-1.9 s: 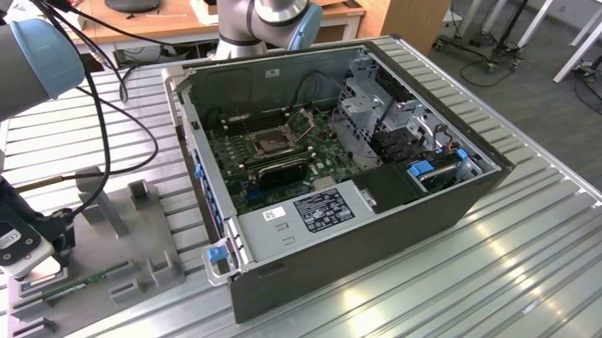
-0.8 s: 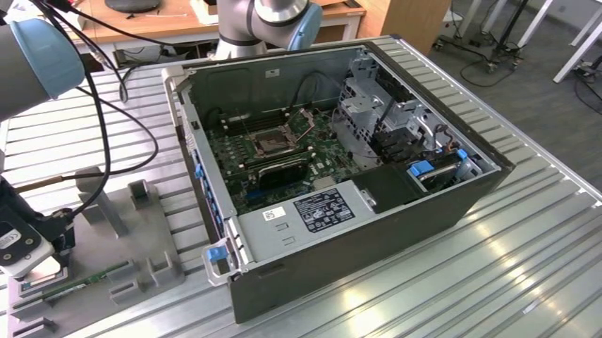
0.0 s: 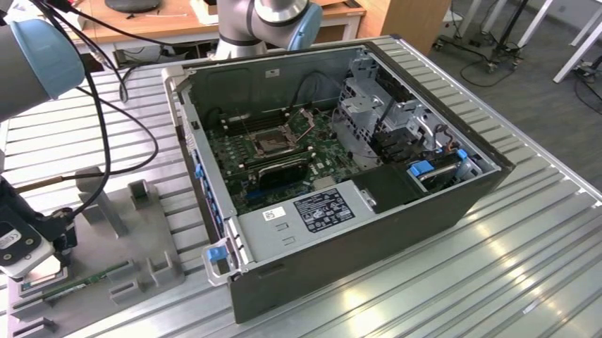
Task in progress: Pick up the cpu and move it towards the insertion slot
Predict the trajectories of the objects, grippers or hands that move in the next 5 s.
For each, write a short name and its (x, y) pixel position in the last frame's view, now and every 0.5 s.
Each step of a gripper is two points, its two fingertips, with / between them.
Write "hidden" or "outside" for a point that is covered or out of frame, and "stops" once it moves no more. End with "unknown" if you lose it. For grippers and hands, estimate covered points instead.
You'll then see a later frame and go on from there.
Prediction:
silver square CPU chip: (41, 269) (41, 269) (41, 269) (41, 269) (38, 266) (32, 260) (24, 253) (16, 245) (8, 237) (1, 231) hidden
black two-finger gripper: (19, 279)/(66, 263) (20, 279)/(65, 263) (20, 279)/(64, 264) (21, 279)/(64, 264) (17, 276)/(62, 261) (11, 271)/(57, 256) (7, 265)/(50, 250) (4, 257)/(41, 243) (2, 249)/(33, 235) (0, 242)/(24, 228) (0, 234)/(14, 221)

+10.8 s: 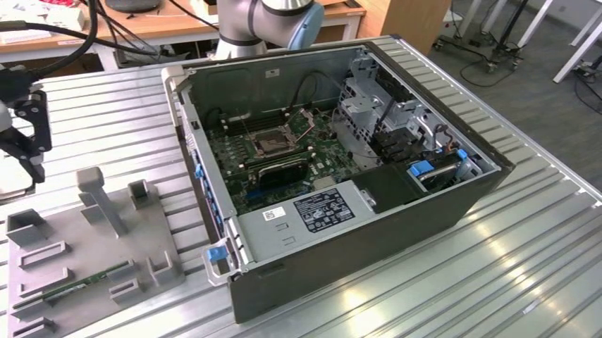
silver square CPU chip: (9, 180) (26, 177) (42, 173) (59, 170) (73, 167) (80, 164) (82, 162) (81, 160) (79, 158) (79, 158) (84, 157)
black two-finger gripper: (0, 189)/(39, 179) (10, 186)/(54, 176) (20, 184)/(70, 173) (35, 181)/(85, 169) (49, 178)/(99, 166) (56, 176)/(106, 164) (58, 174)/(108, 162) (57, 172)/(107, 160) (56, 170)/(107, 158) (56, 170)/(106, 158) (61, 168)/(111, 156)

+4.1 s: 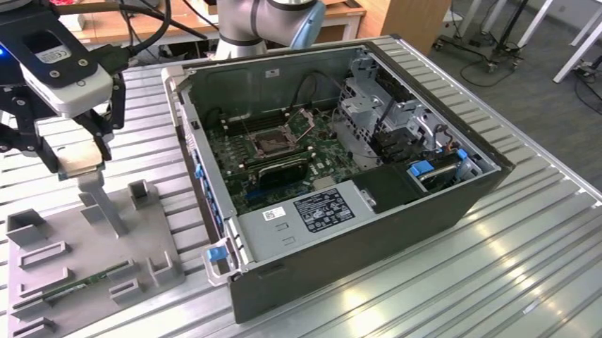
silver square CPU chip: (79, 158) (79, 158) (85, 157) (93, 155) (103, 152) (115, 150) (129, 147) (141, 144) (153, 141) (165, 139) (177, 136)
black two-finger gripper: (56, 170)/(106, 158) (56, 170)/(106, 158) (62, 168)/(112, 156) (71, 166)/(119, 154) (80, 164)/(129, 152) (92, 160)/(140, 150) (106, 157)/(153, 147) (120, 155)/(165, 145) (132, 152)/(177, 142) (145, 149)/(189, 139) (157, 146)/(200, 137)

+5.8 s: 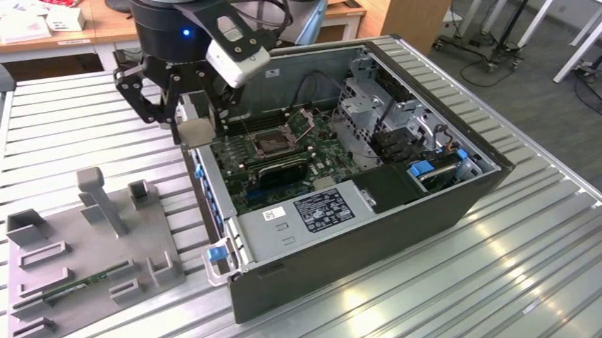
silver square CPU chip: (196, 132) (207, 130) (218, 127) (229, 125) (241, 122) (252, 120) (264, 117) (274, 115) (284, 113) (292, 112) (296, 111)
black two-finger gripper: (177, 142)/(218, 132) (189, 139)/(229, 130) (200, 137)/(240, 127) (212, 134)/(250, 125) (224, 131)/(261, 122) (236, 129)/(272, 120) (247, 126)/(283, 117) (258, 124)/(292, 115) (268, 122)/(301, 113) (275, 120)/(309, 111) (279, 119)/(313, 110)

